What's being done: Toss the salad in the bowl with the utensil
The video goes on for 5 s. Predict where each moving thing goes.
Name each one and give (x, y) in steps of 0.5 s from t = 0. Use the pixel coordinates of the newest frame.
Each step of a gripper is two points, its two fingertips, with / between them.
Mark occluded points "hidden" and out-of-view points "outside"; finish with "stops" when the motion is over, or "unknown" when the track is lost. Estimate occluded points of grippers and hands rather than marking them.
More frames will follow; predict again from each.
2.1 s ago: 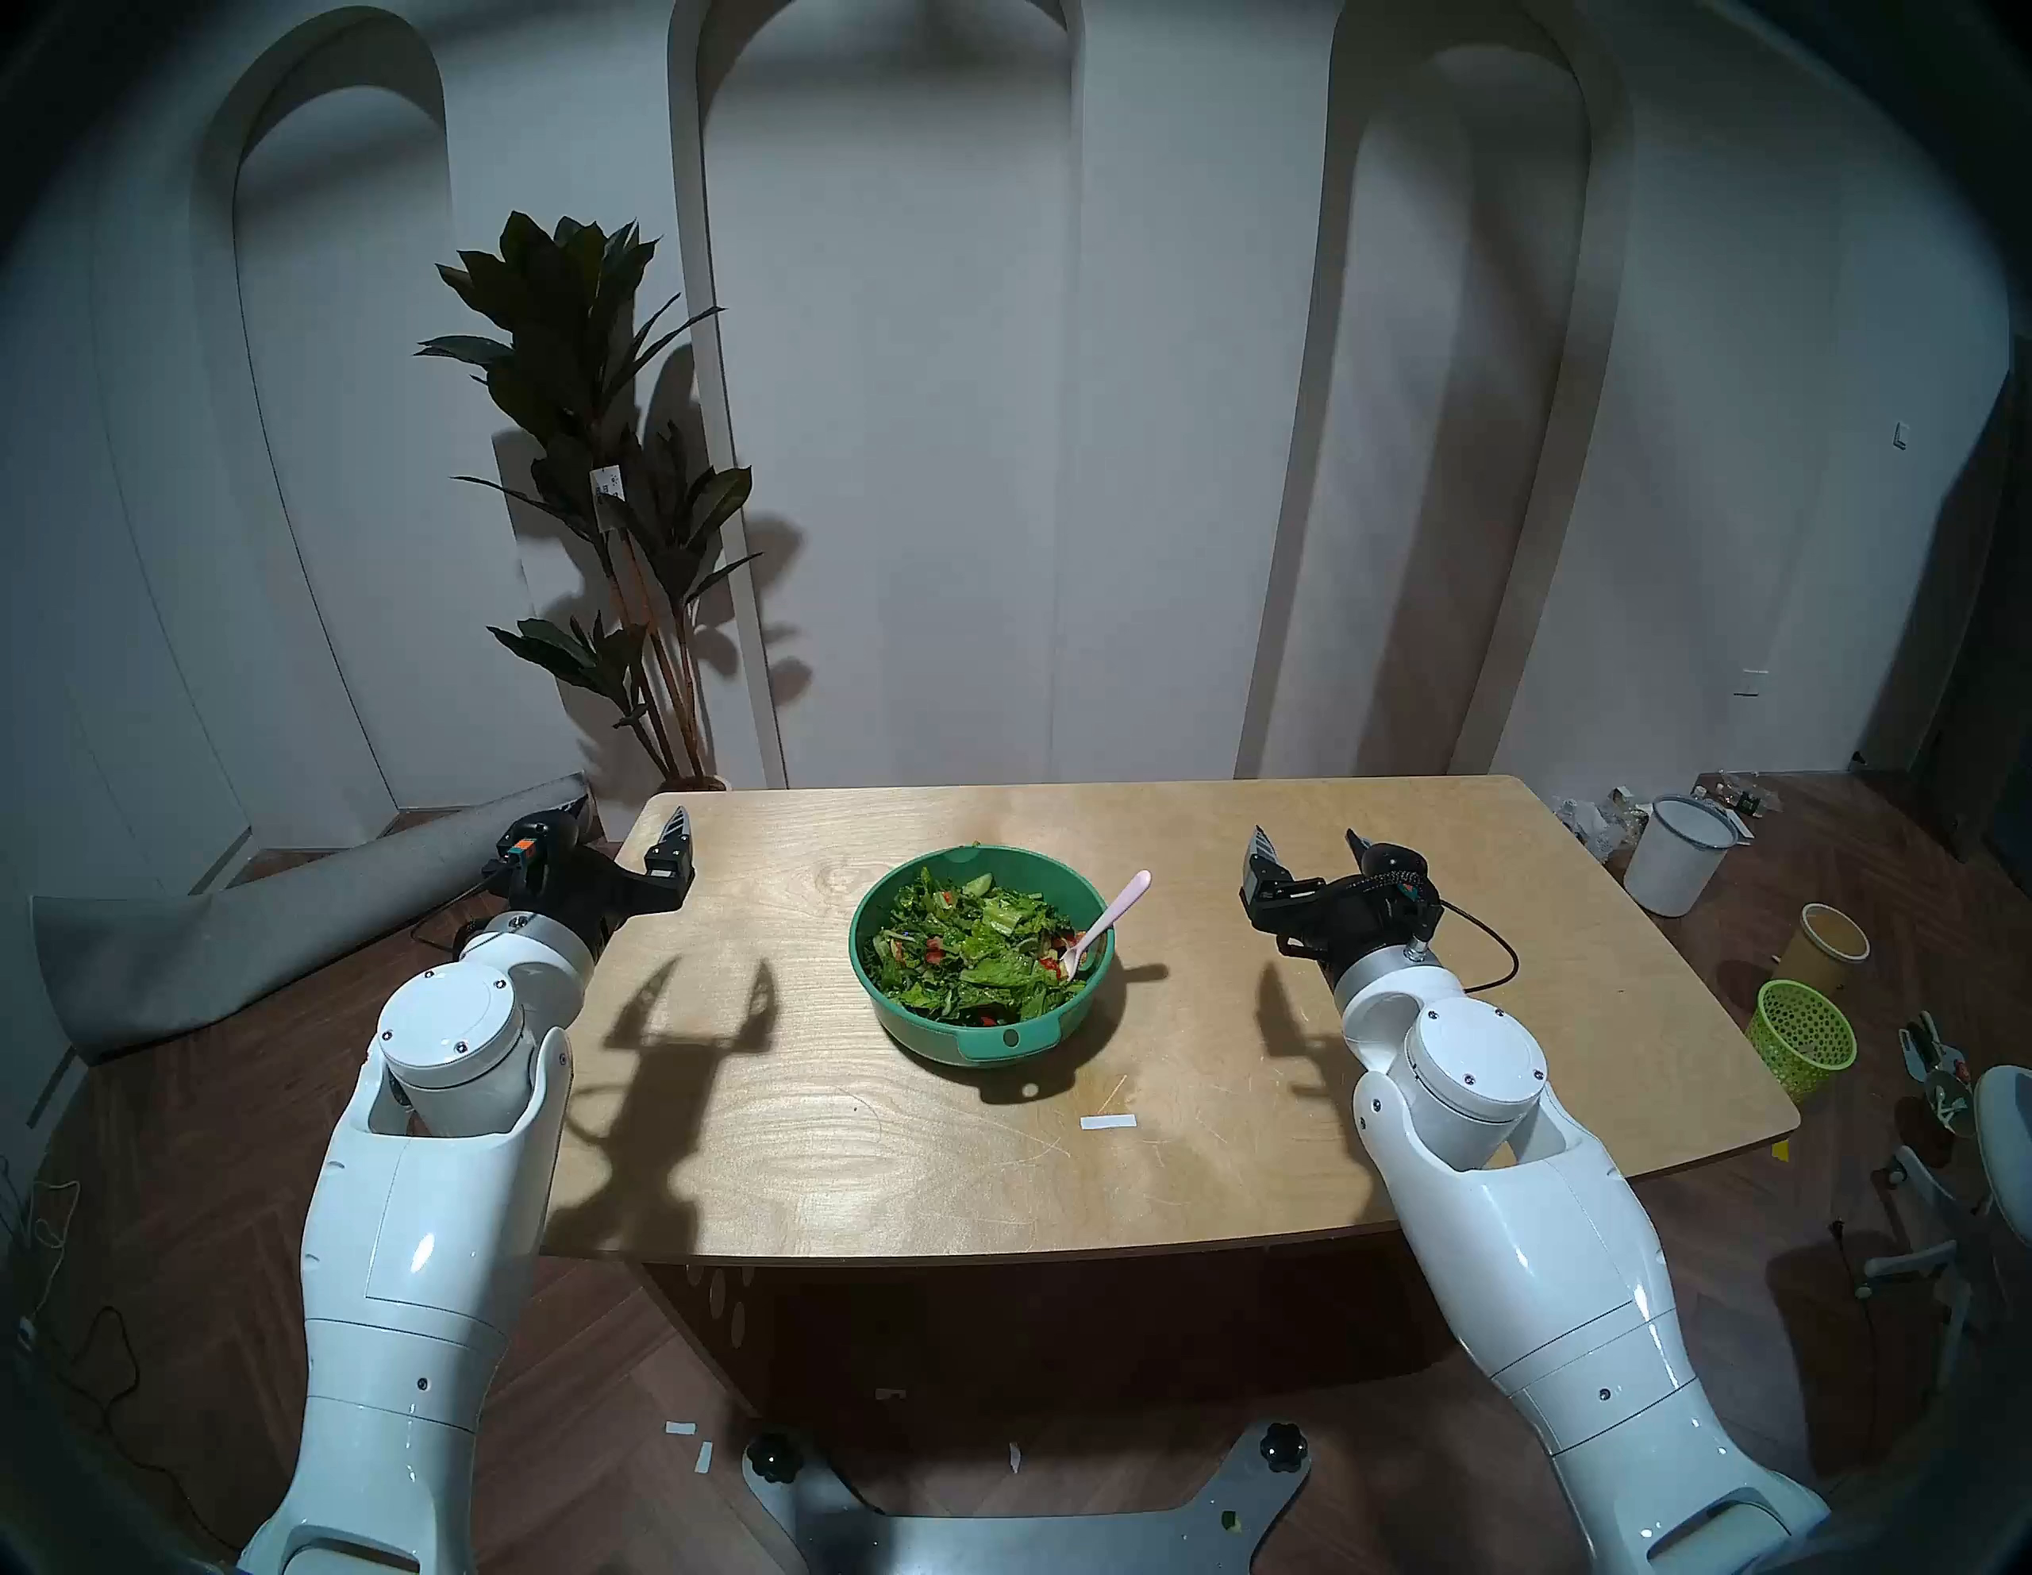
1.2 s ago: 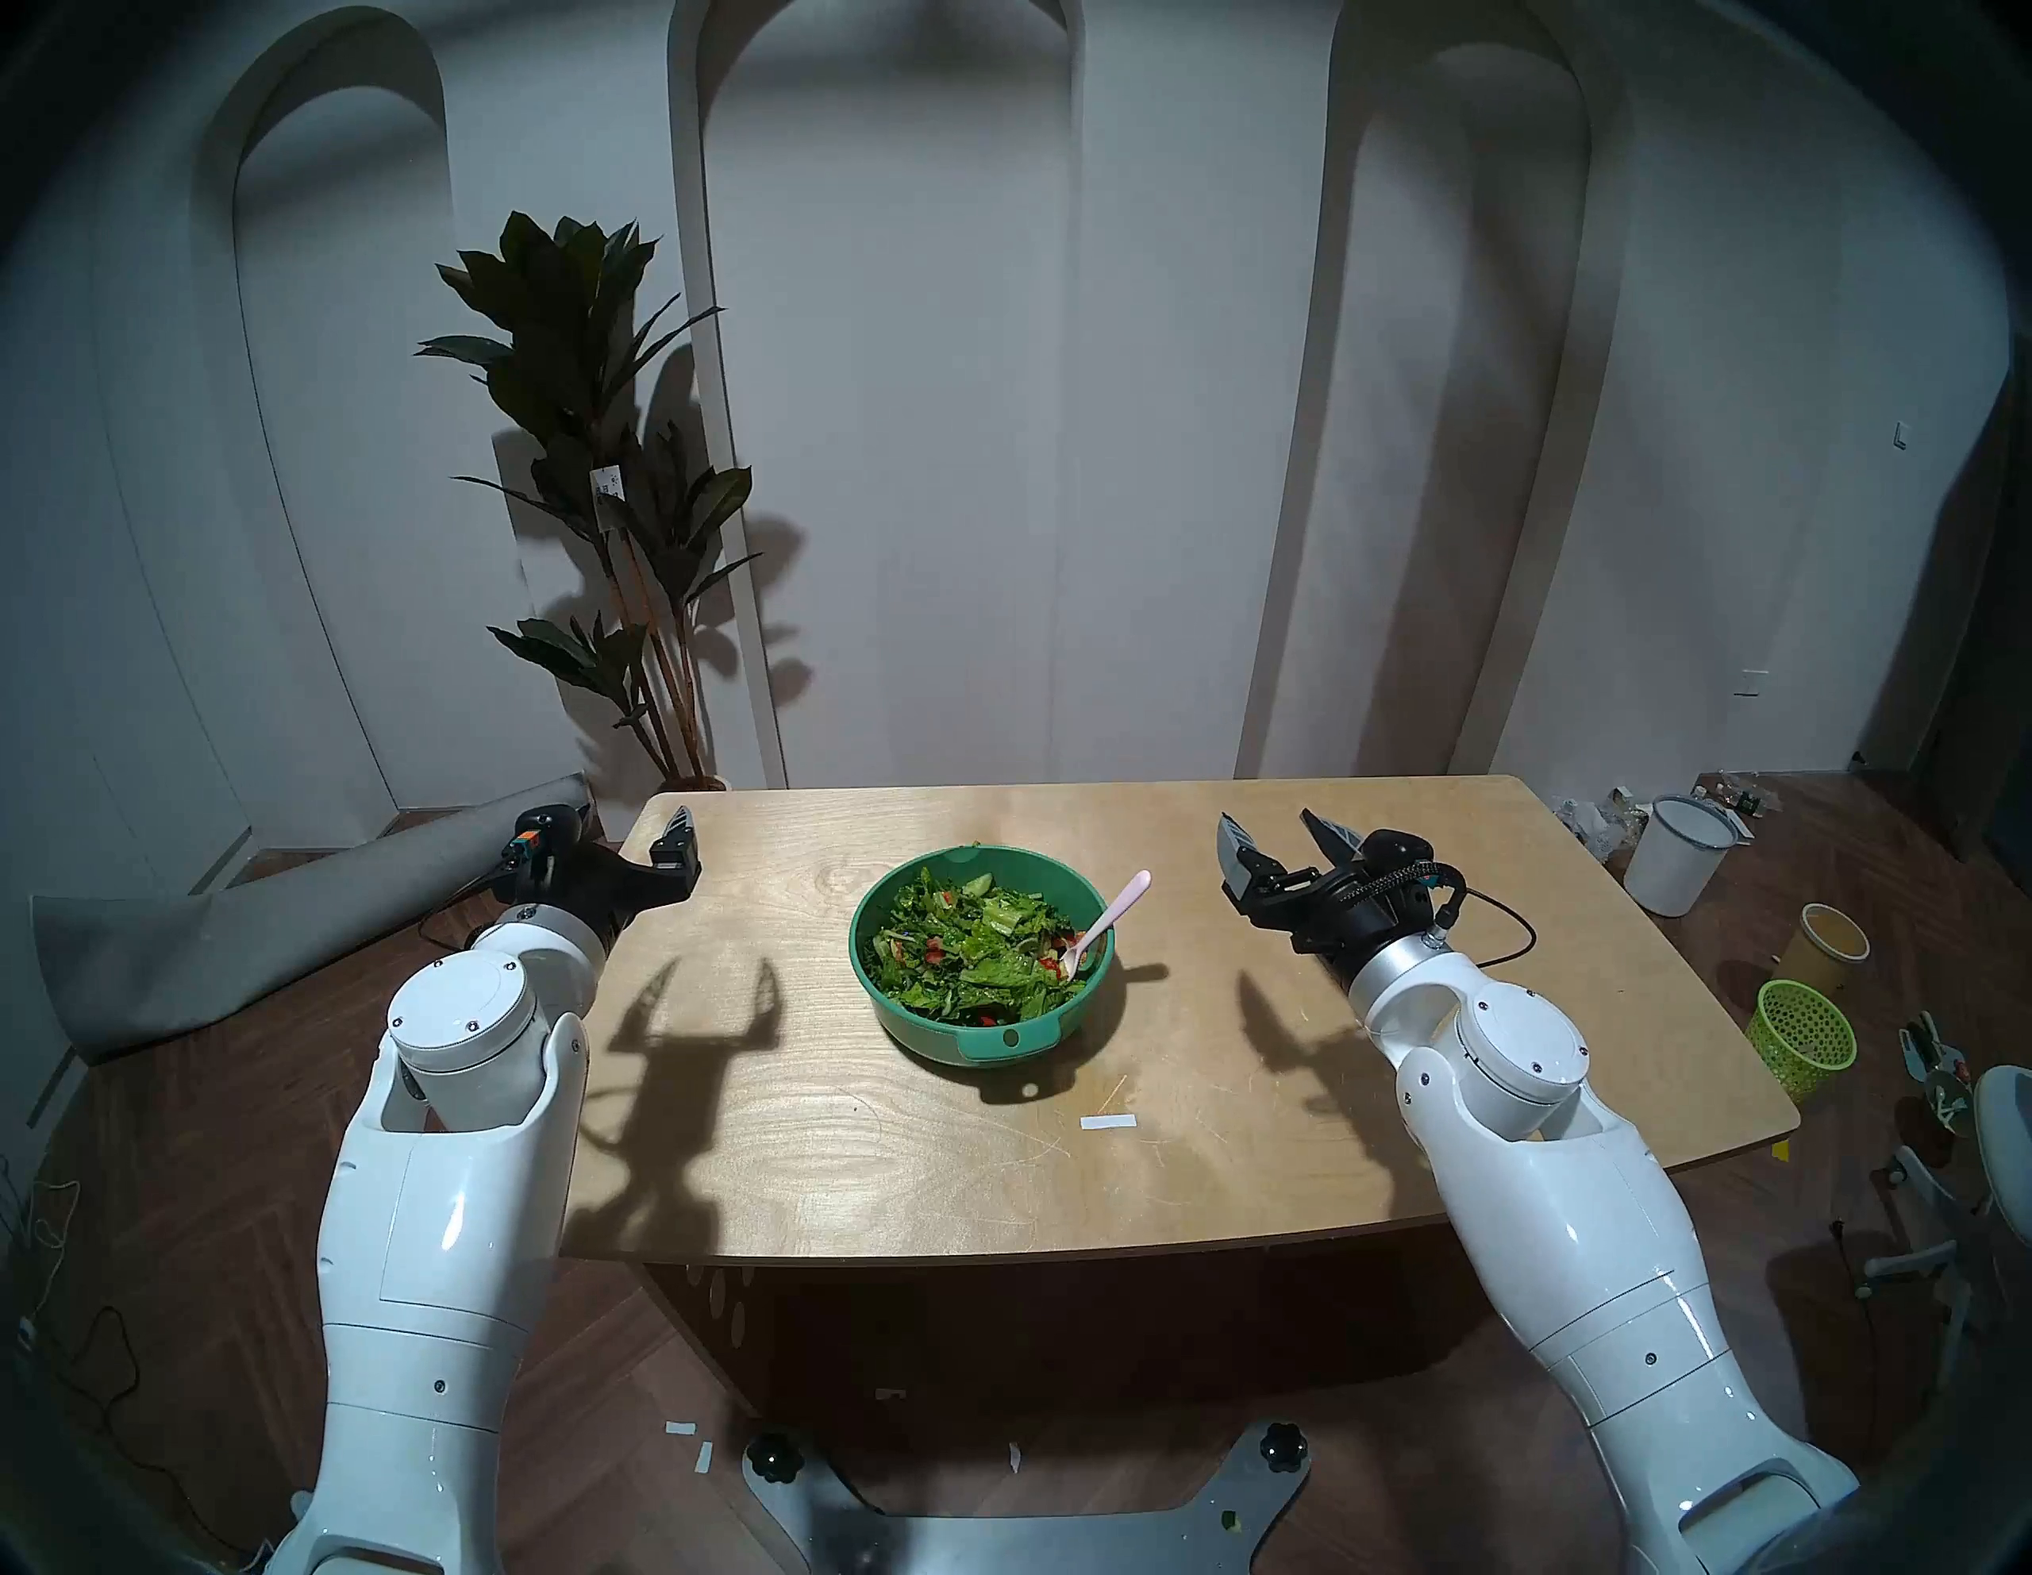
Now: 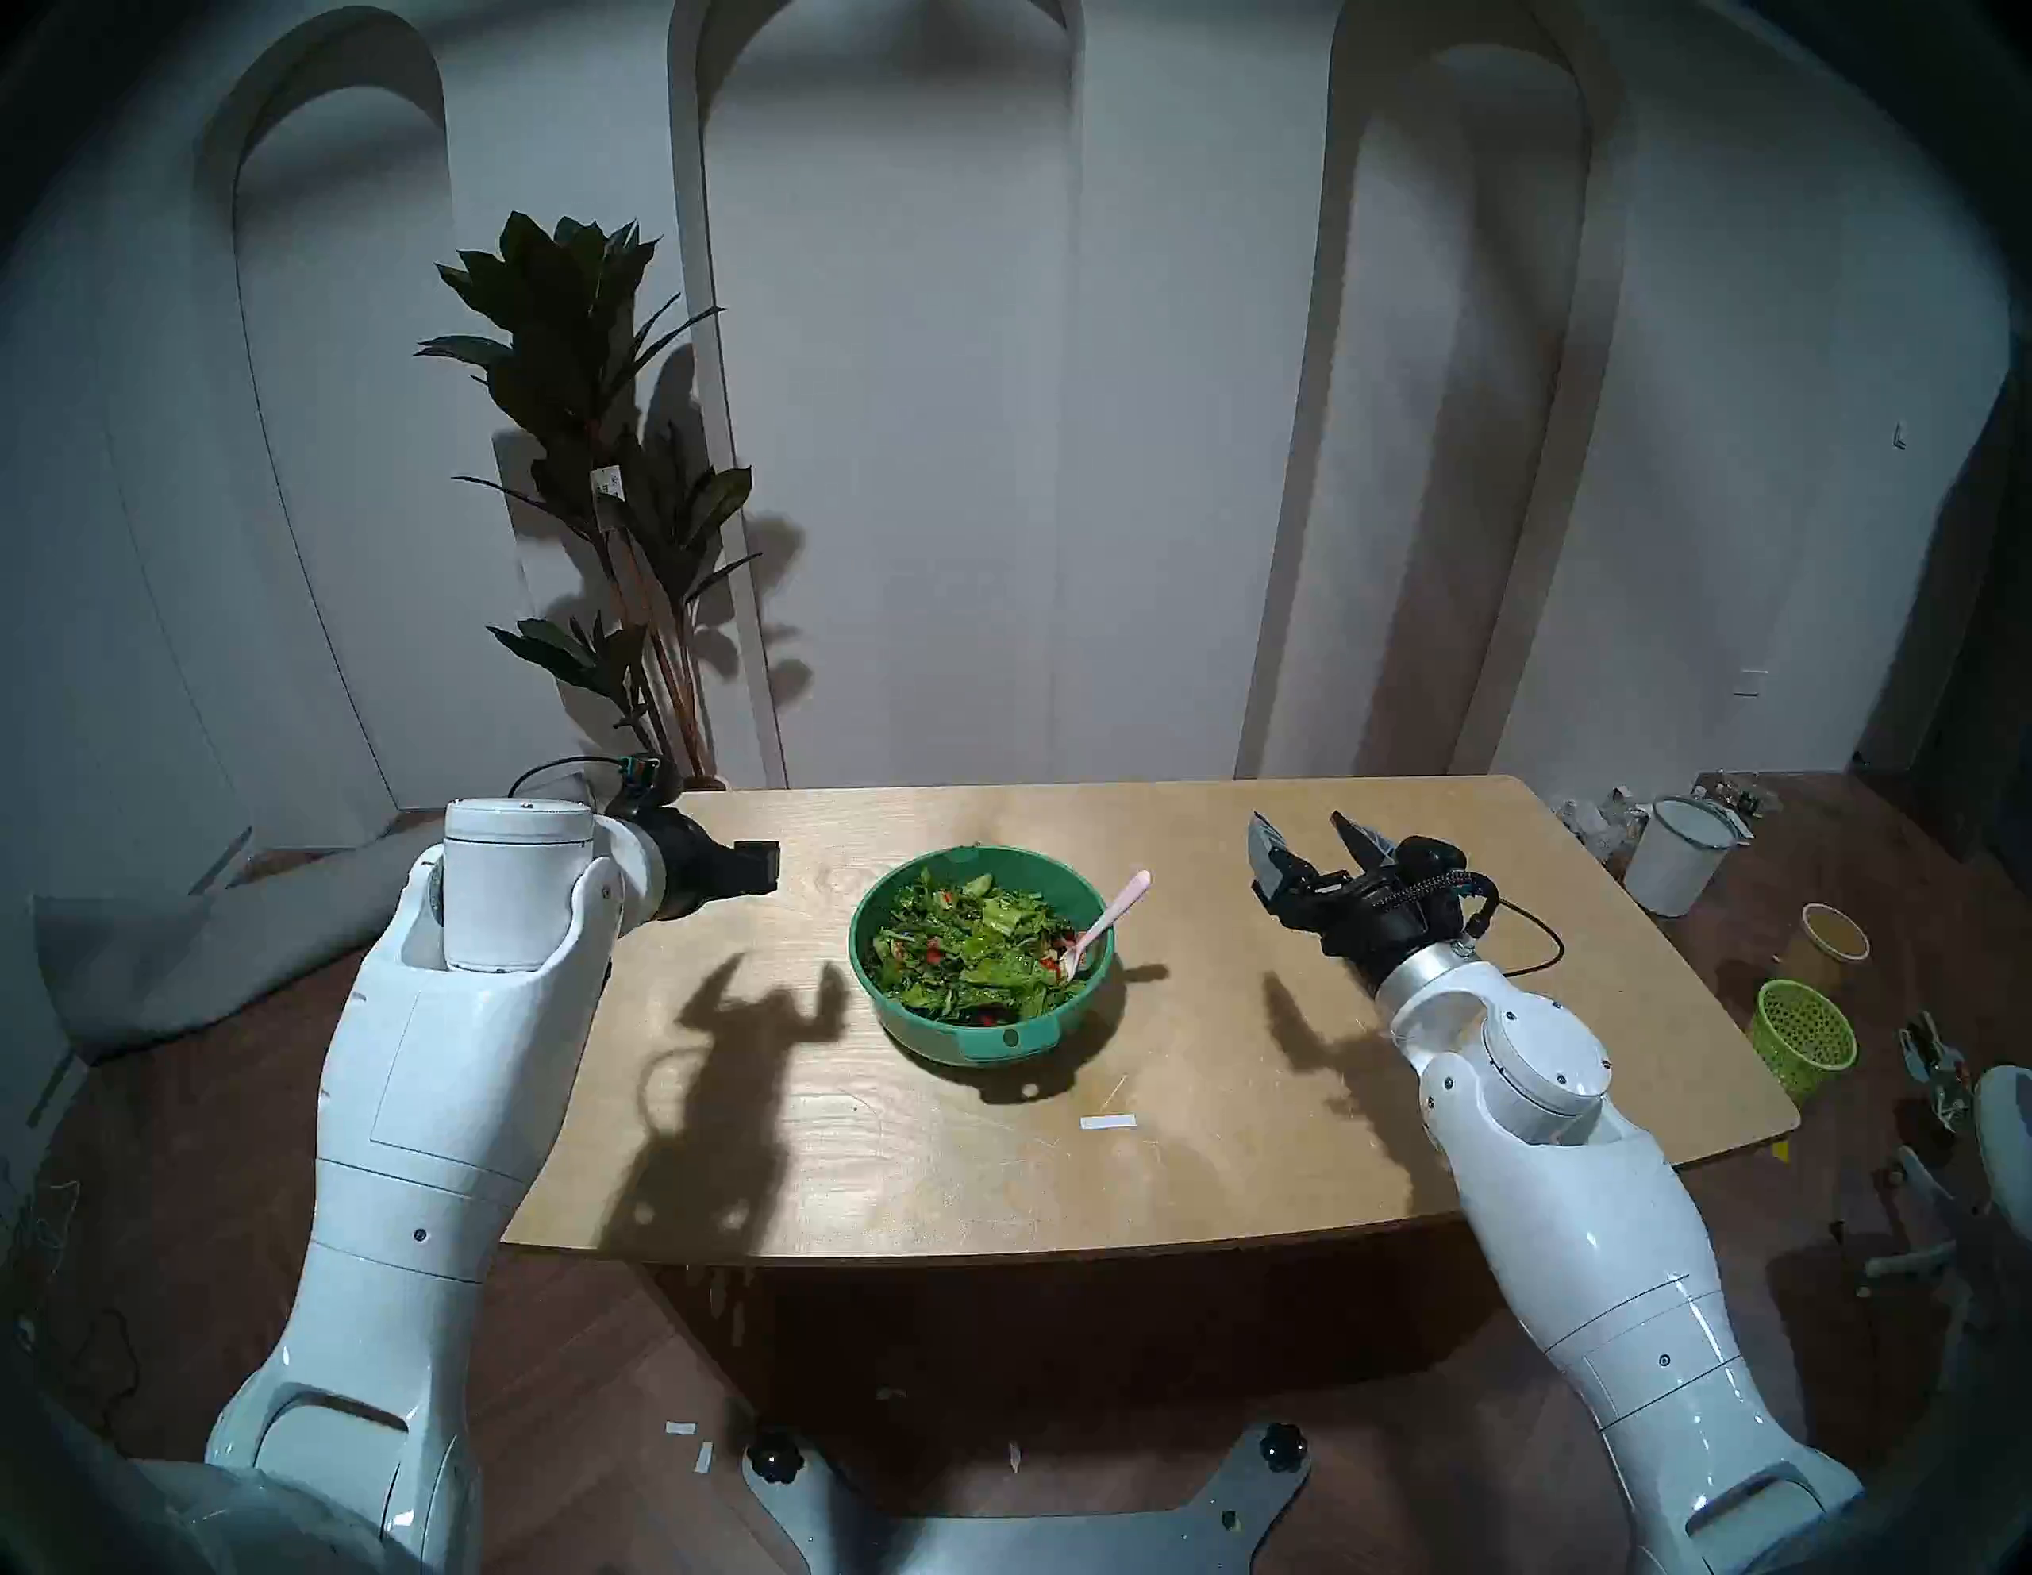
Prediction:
robot's left gripper: (690, 846)/(773, 853) (690, 808)/(775, 809) (681, 811)/(770, 808) (714, 860)/(804, 852) (730, 898)/(821, 885) (748, 914)/(839, 897) (793, 937)/(882, 918) (829, 961)/(916, 946) (805, 972)/(891, 958) stops
robot's right gripper: (1325, 824)/(1251, 823) (1339, 825)/(1265, 823) (1357, 830)/(1281, 827) (1352, 827)/(1277, 826) (1354, 826)/(1280, 824) (1380, 842)/(1307, 832) (1401, 809)/(1324, 809) (1424, 806)/(1346, 808) (1431, 803)/(1354, 802) stops

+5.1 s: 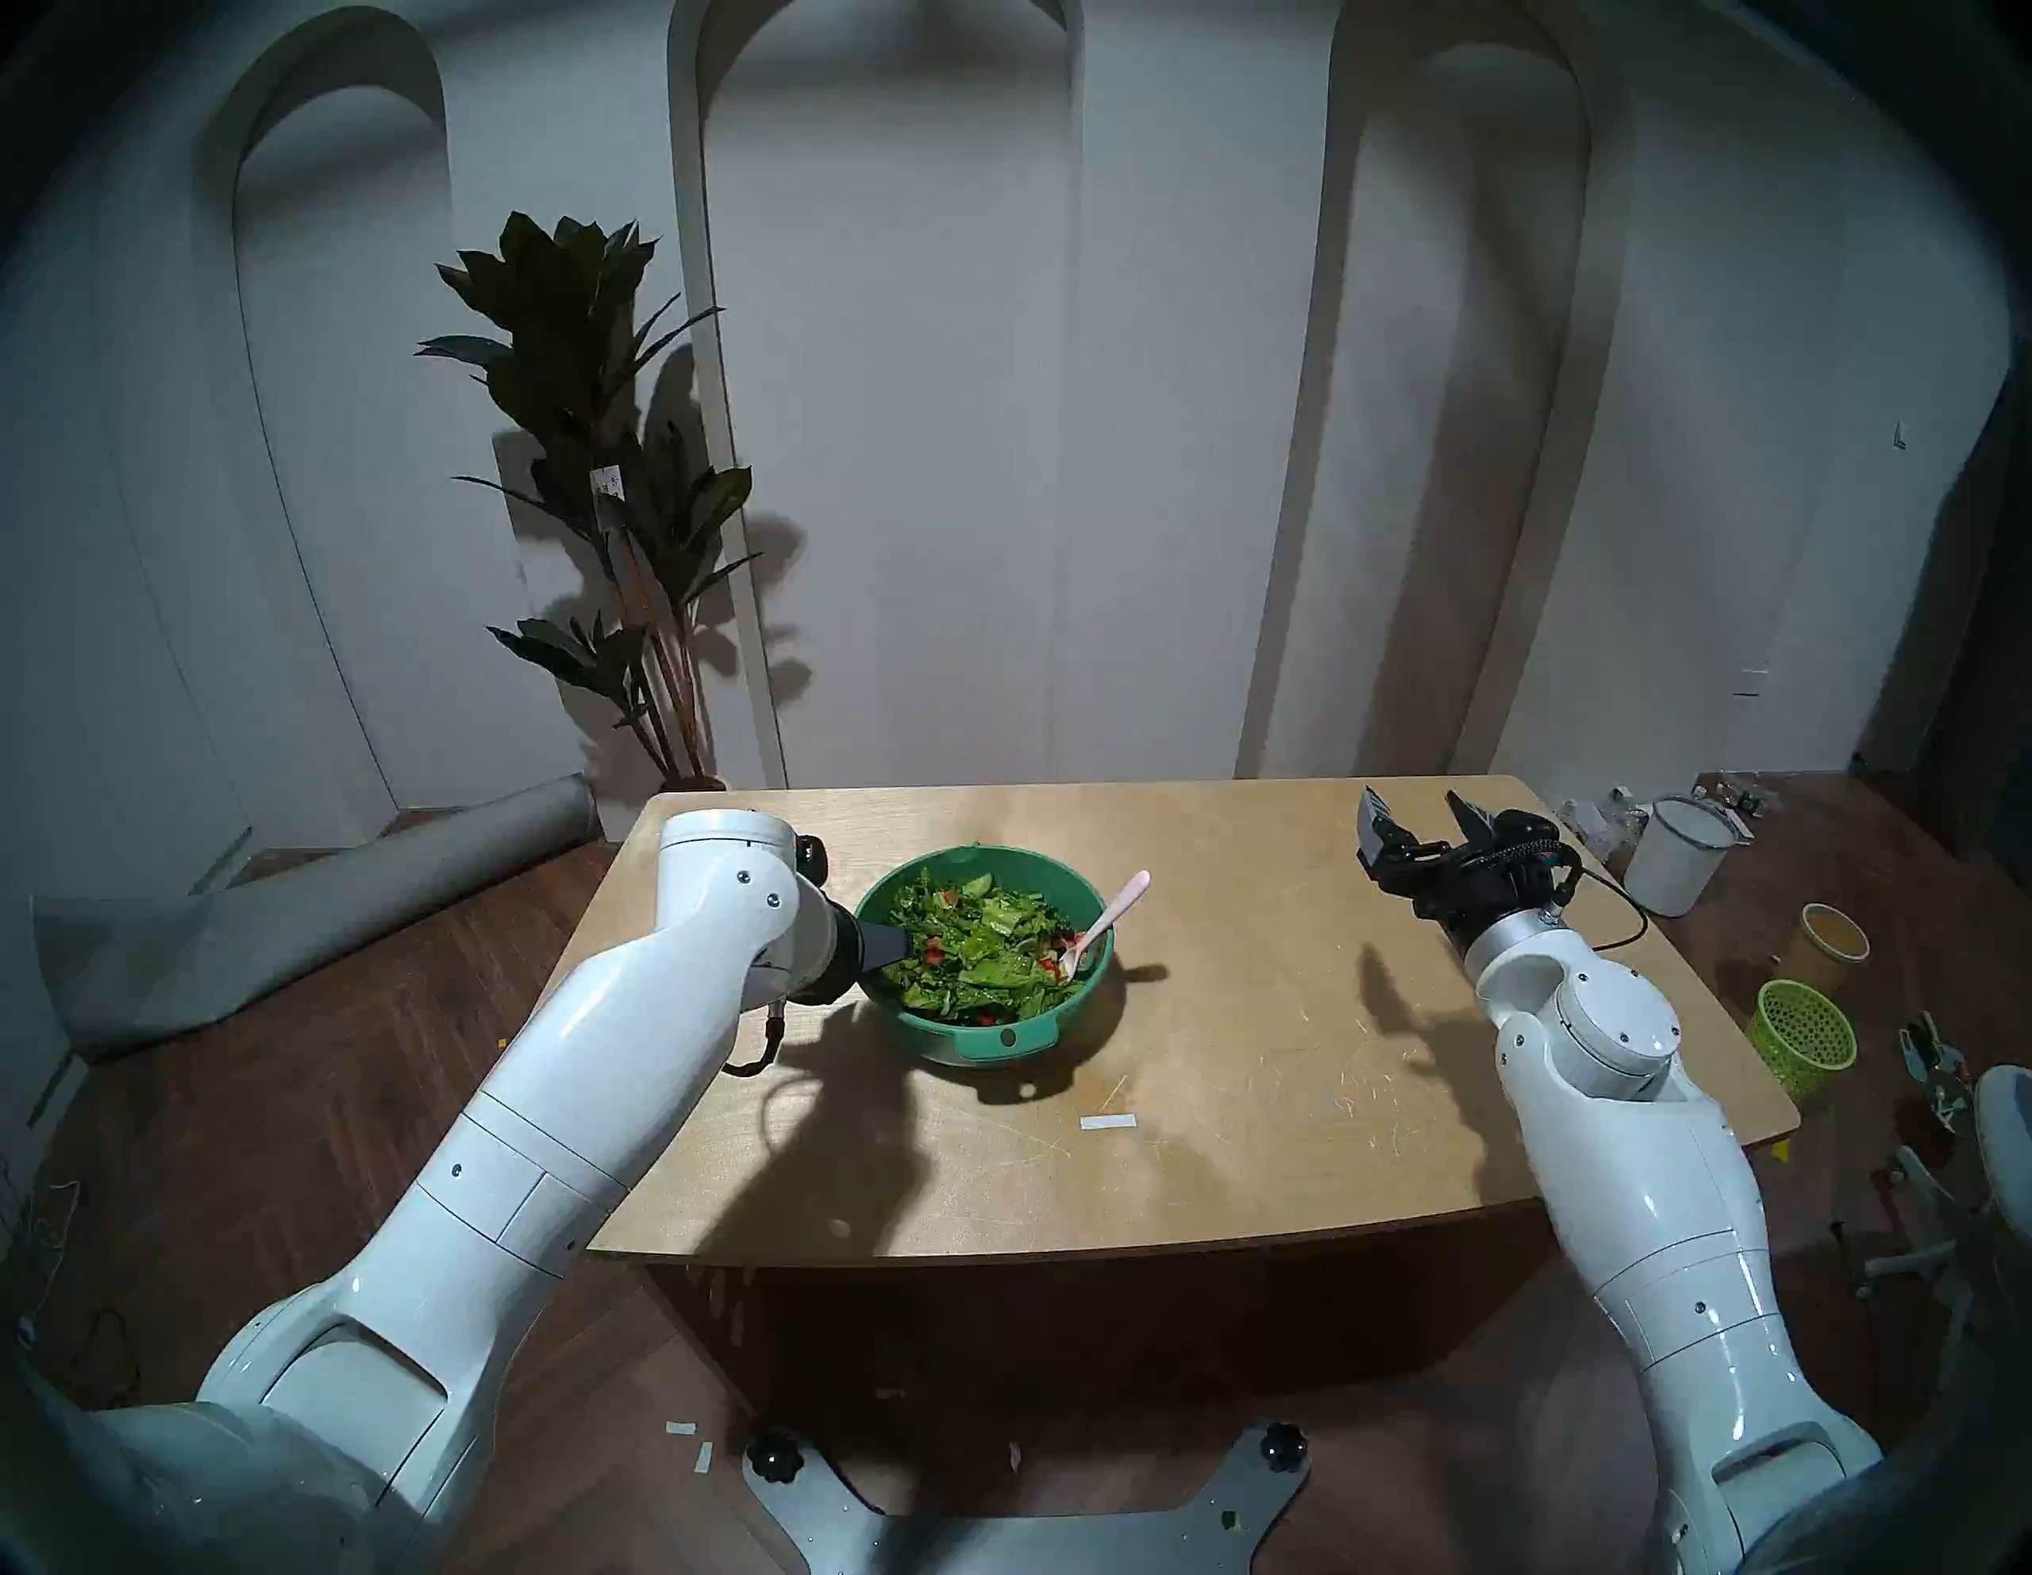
robot's right gripper: (1441, 804)/(1363, 799) (1446, 801)/(1368, 796) (1429, 787)/(1352, 782) (1402, 733)/(1327, 728) (1320, 738)/(1243, 729) (1272, 799)/(1186, 790) (1225, 864)/(1138, 841) (1192, 900)/(1108, 869) (1158, 905)/(1073, 876) (1151, 934)/(1067, 906) (1151, 936)/(1067, 912)

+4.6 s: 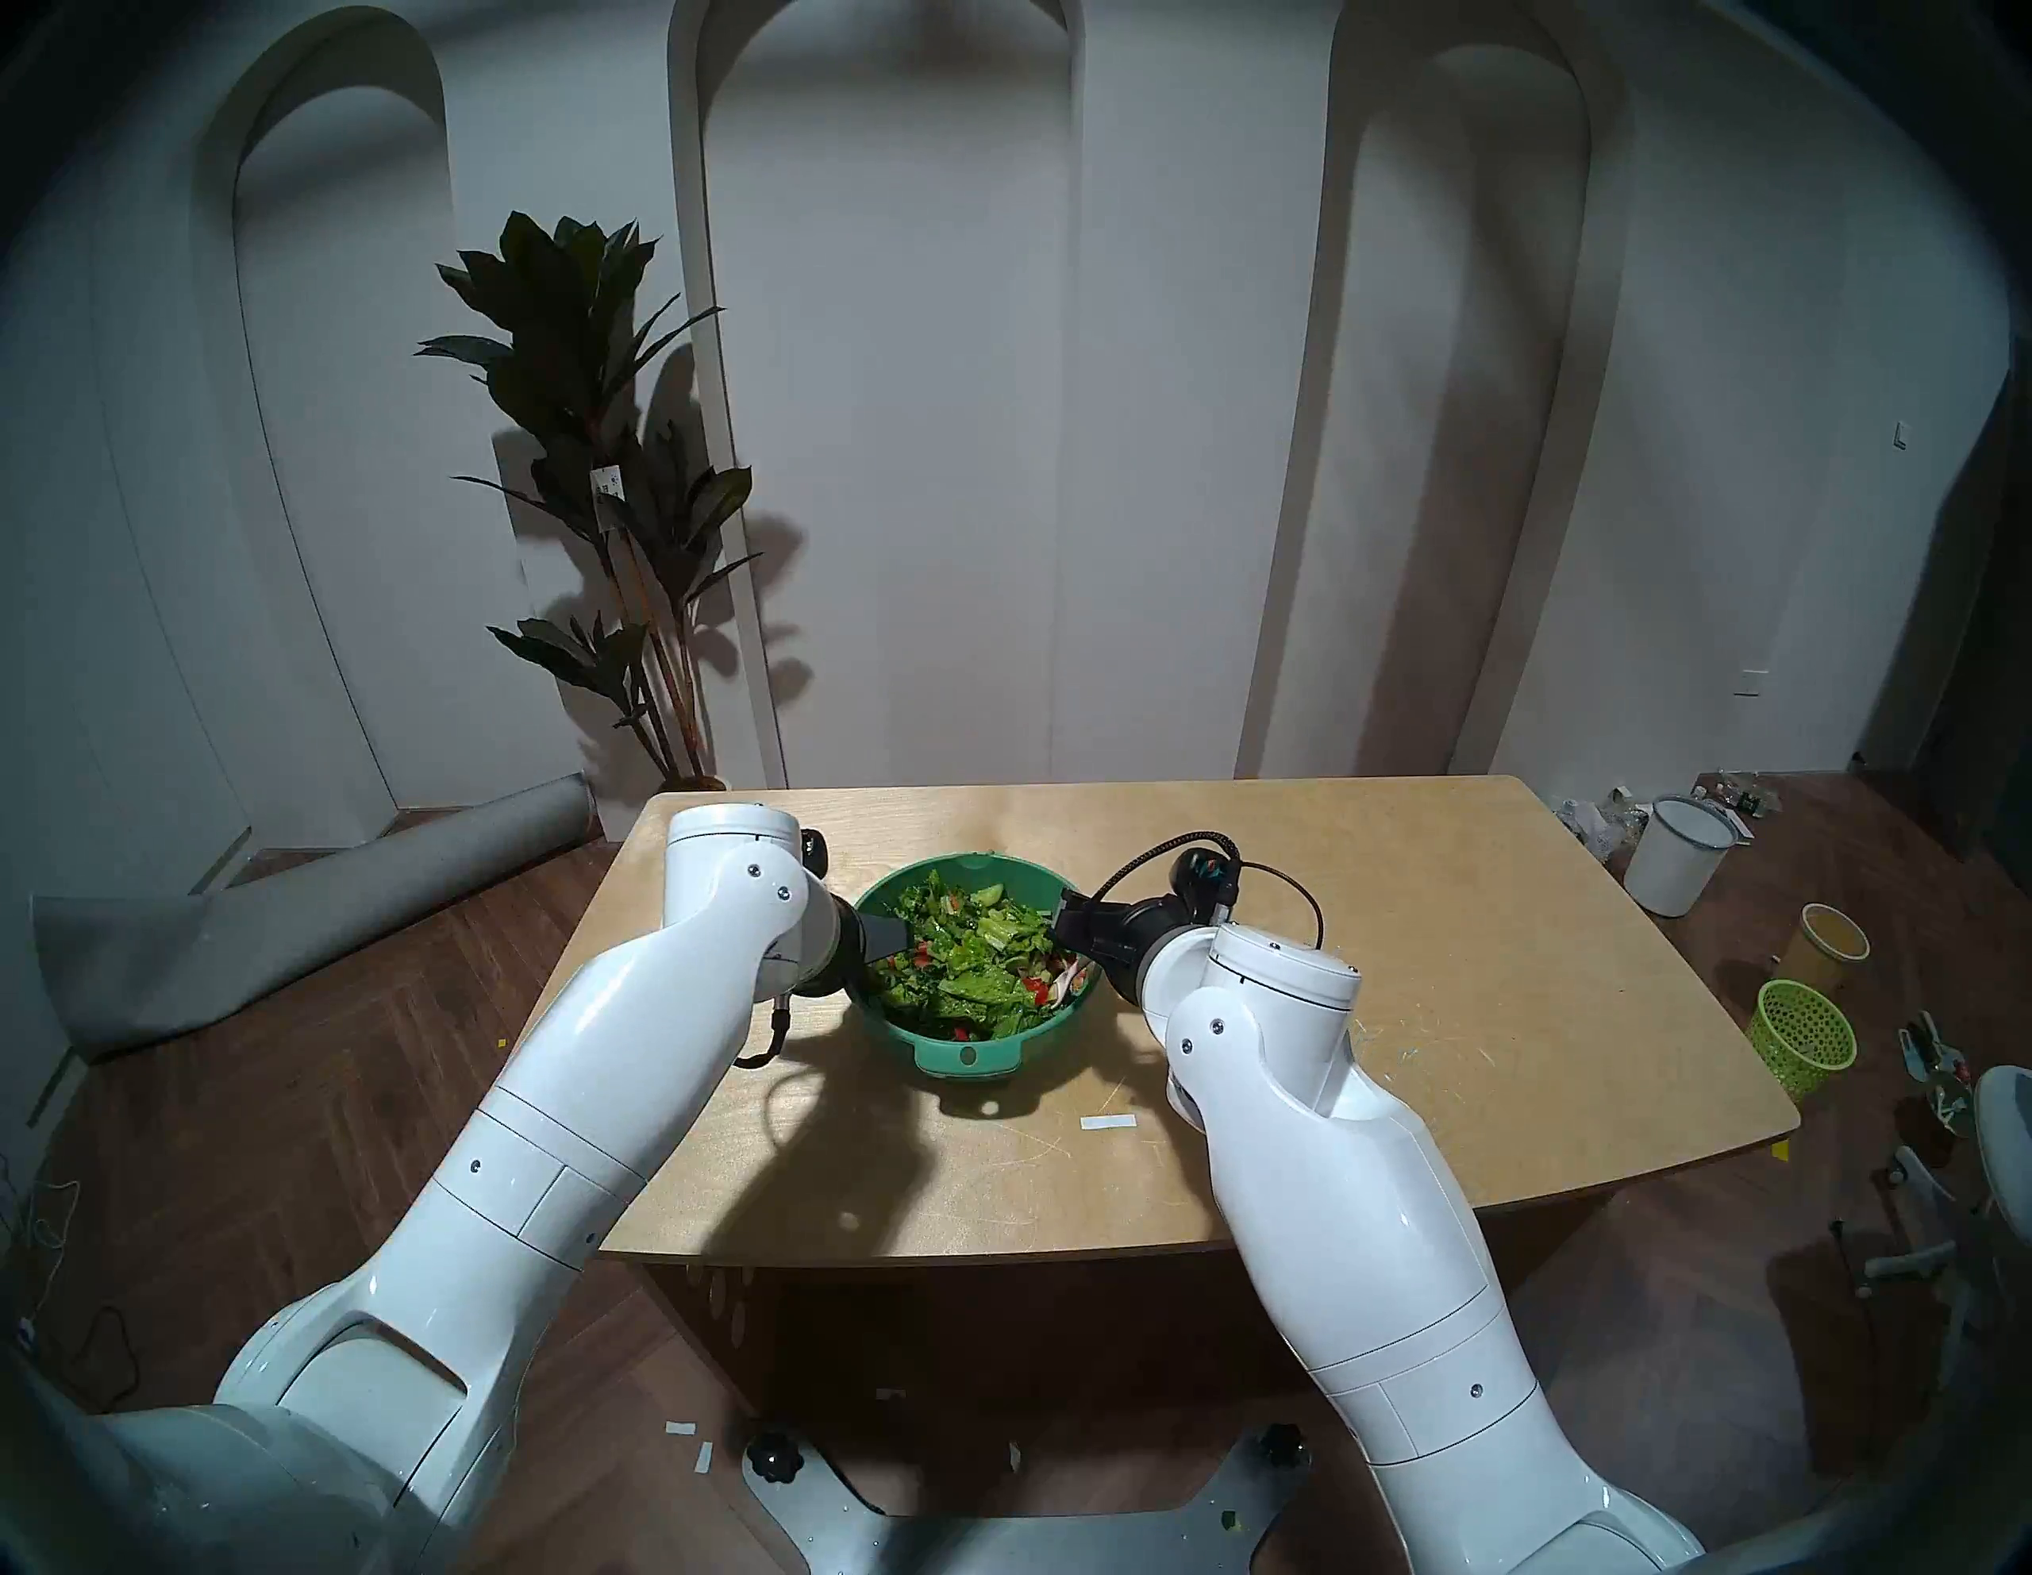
pink plastic spoon: (1092, 953) (1092, 953) (1092, 953) (1092, 953) (1095, 946) (1102, 930) (1108, 914) (1102, 880) (1124, 819) (1140, 787) (1117, 800)
robot's right gripper: (1152, 937)/(1068, 909) (1151, 936)/(1067, 912) (1149, 943)/(1065, 922) (1126, 938)/(1071, 925) (1130, 930)/(1077, 917) (1117, 917)/(1090, 911) (1124, 876)/(1121, 876) (1114, 842)/(1112, 841) (1140, 780)/(1138, 779) (1157, 747)/(1155, 746) (1111, 745)/(1109, 745)

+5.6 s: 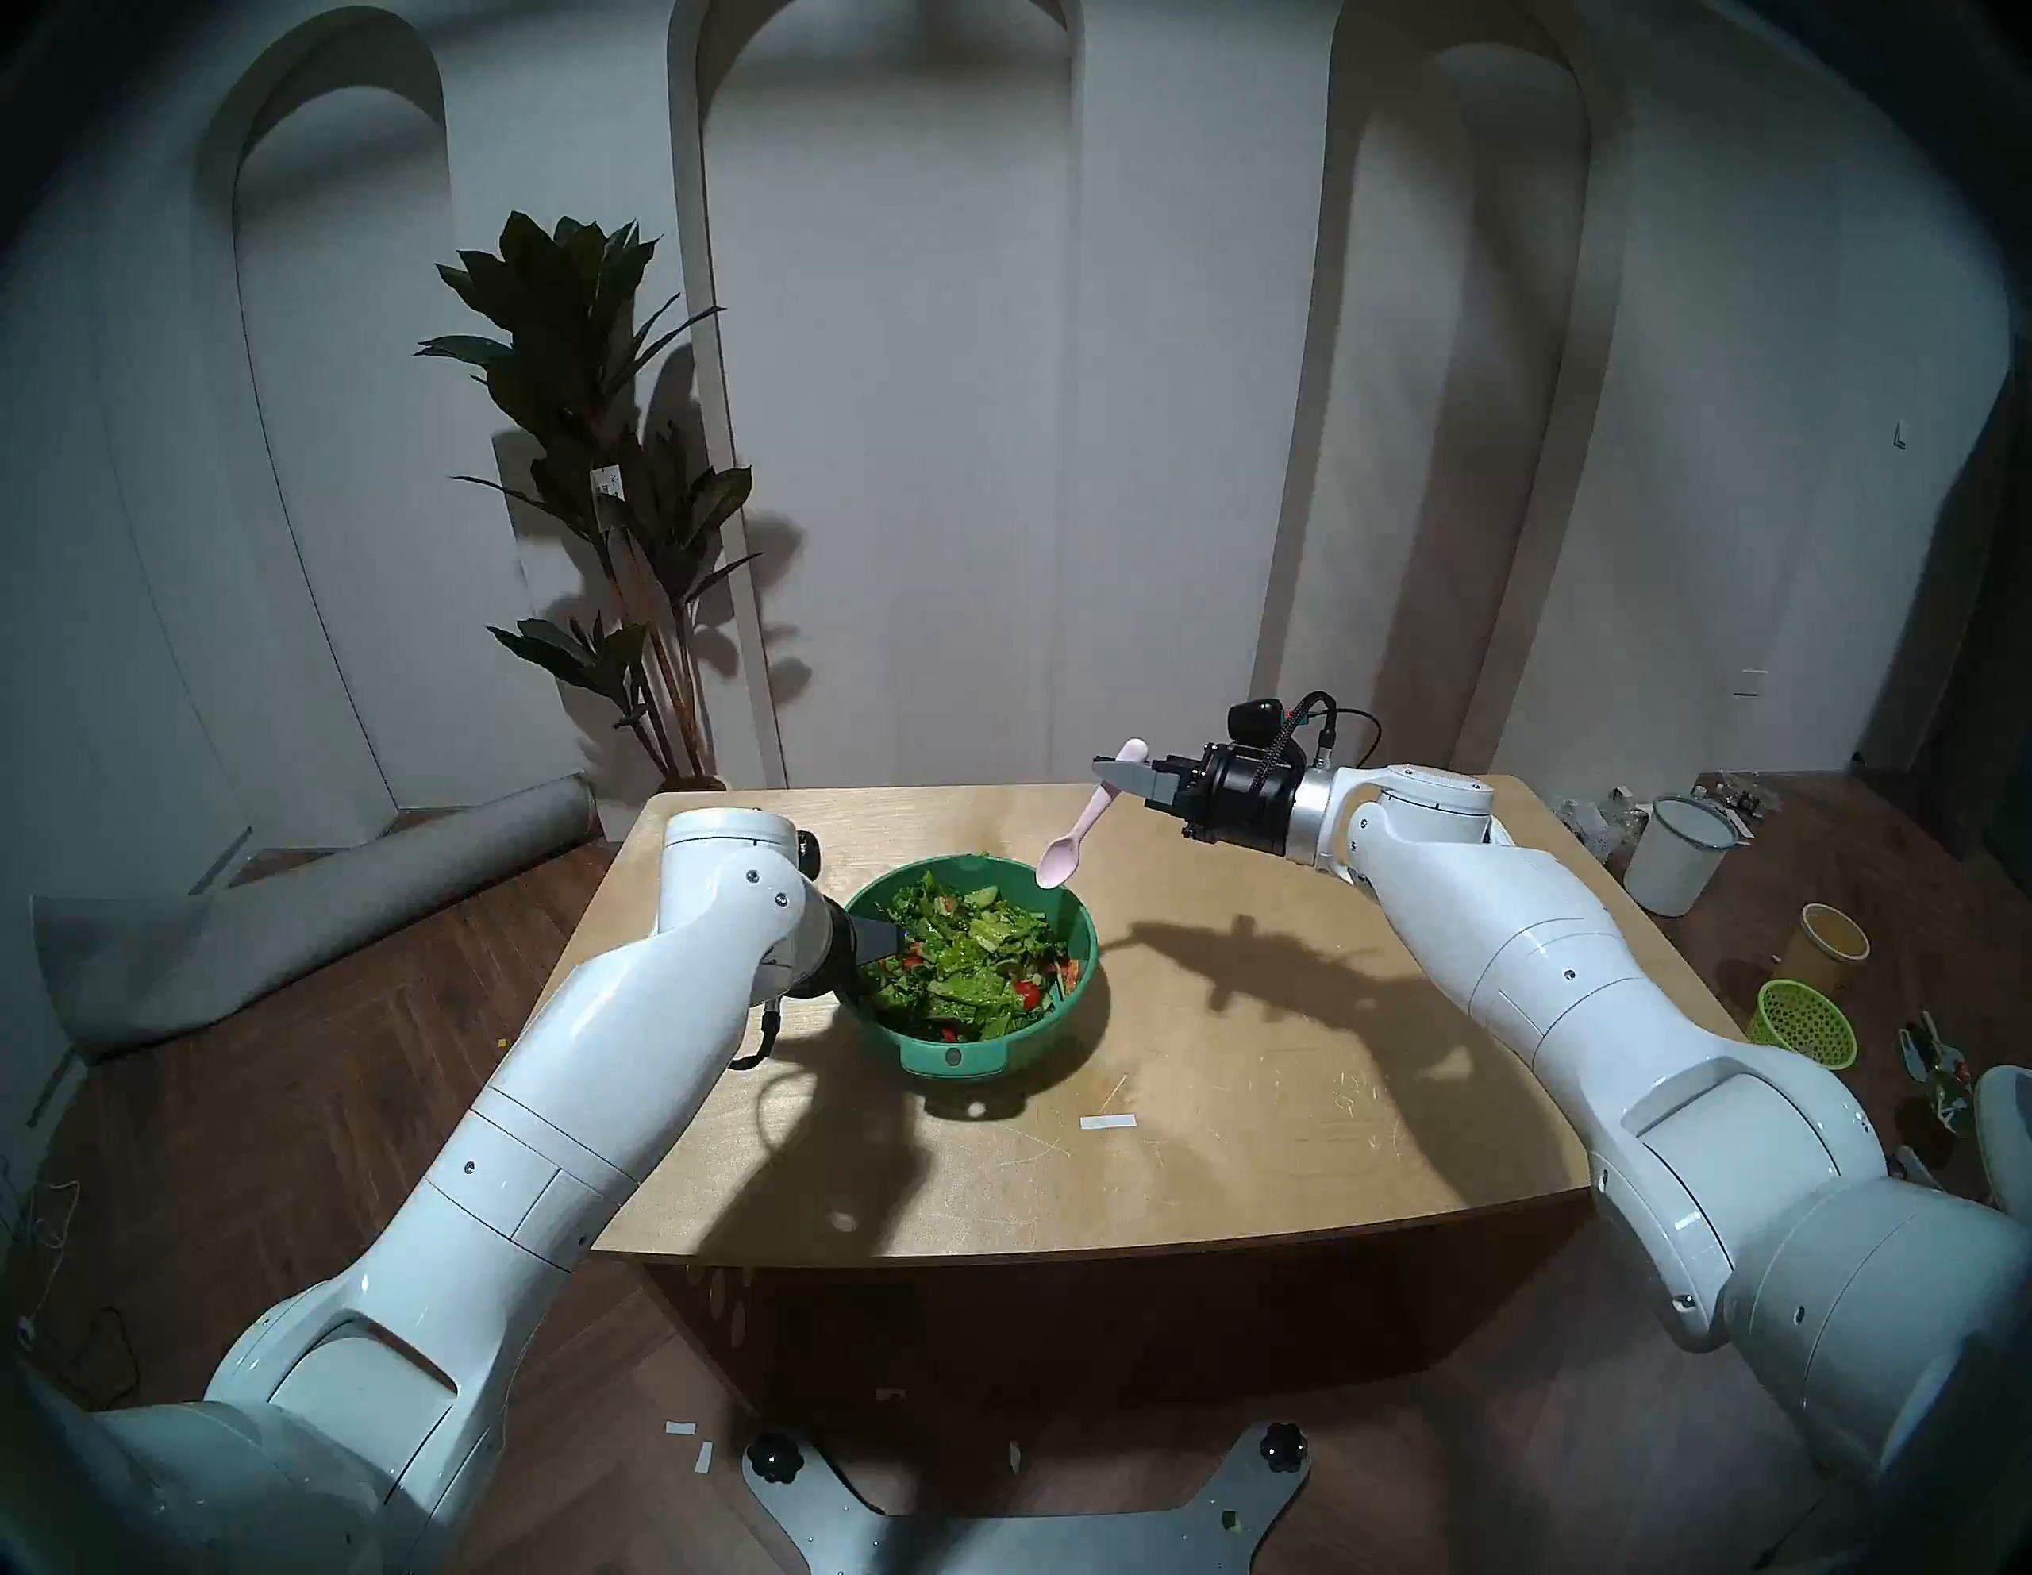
pink plastic spoon: (1089, 816) (1069, 850) (1043, 871) (1011, 869) (977, 857) (964, 839) (1030, 838) (1047, 878) (1022, 889) (991, 873) (970, 854)
robot's right gripper: (1091, 772)/(1090, 773) (1065, 807)/(1064, 808) (1032, 839)/(1030, 840) (968, 840)/(967, 841) (939, 820)/(938, 820) (941, 784)/(940, 784) (1020, 779)/(1019, 779) (1022, 839)/(1021, 840) (994, 855)/(993, 856) (967, 829)/(966, 829) (948, 800)/(946, 799)

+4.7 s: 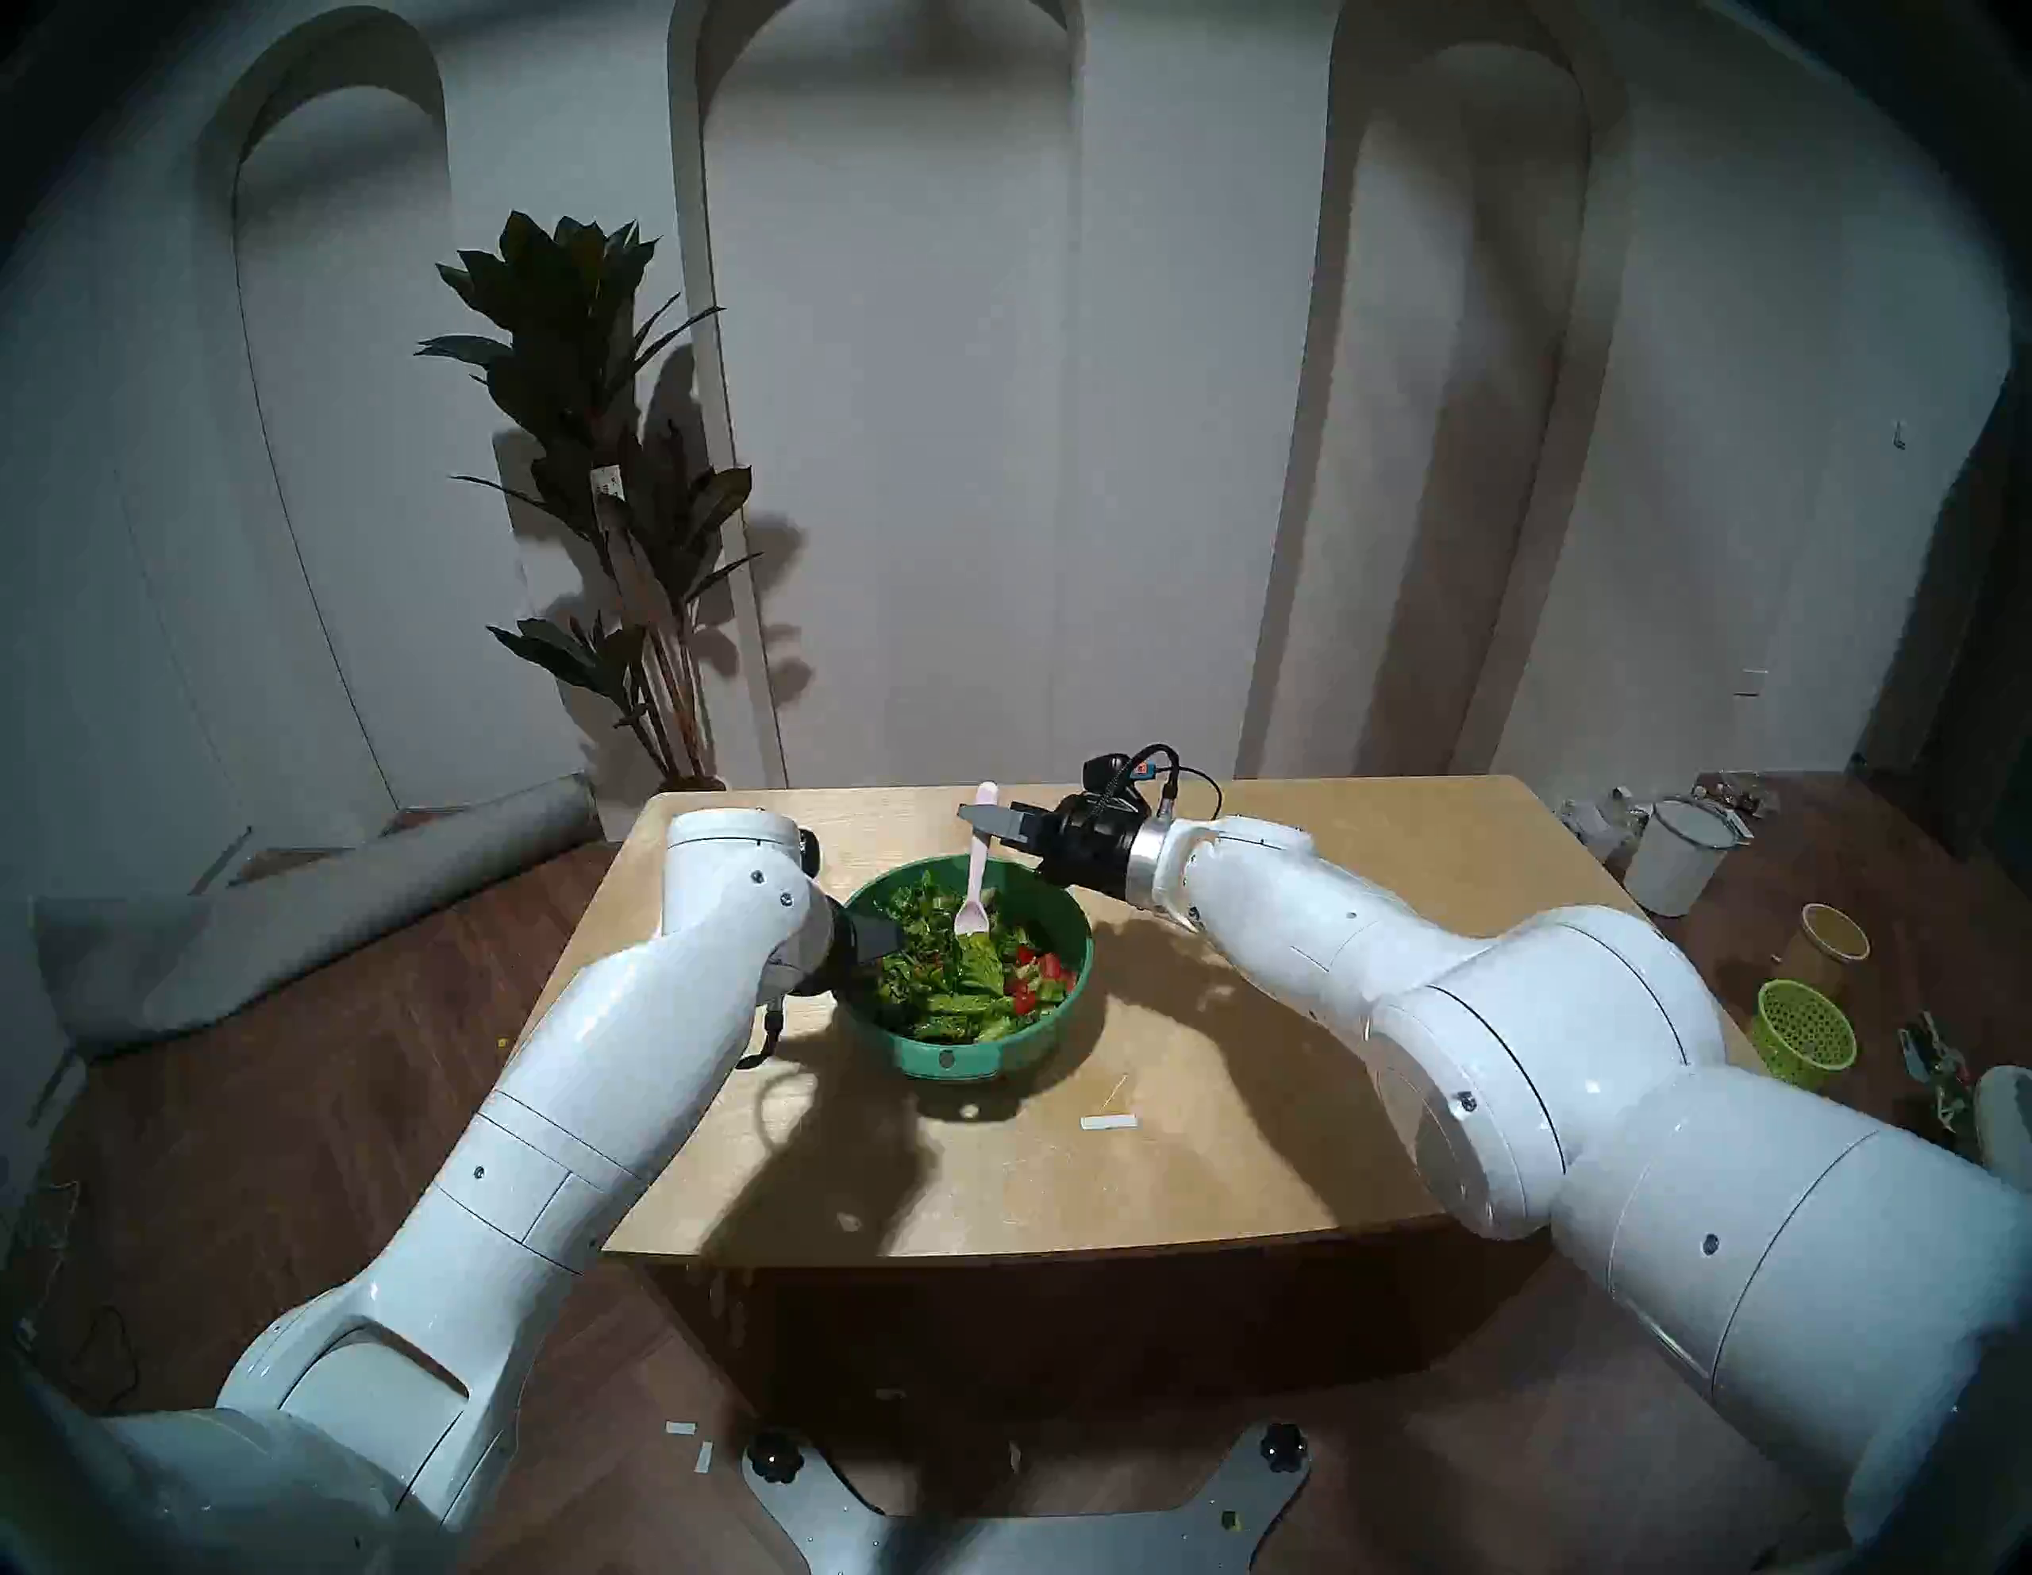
pink plastic spoon: (978, 867) (972, 841) (971, 854) (968, 910) (980, 965) (998, 974) (1016, 956) (1022, 935) (1016, 927) (1010, 911) (1003, 895)
robot's right gripper: (952, 815)/(951, 814) (951, 779)/(950, 778) (930, 782)/(930, 782) (930, 872)/(930, 874) (931, 943)/(931, 945) (975, 958)/(975, 961) (1002, 932)/(1002, 934) (1006, 909)/(1006, 912) (998, 905)/(998, 907) (991, 893)/(991, 896) (983, 866)/(982, 869)

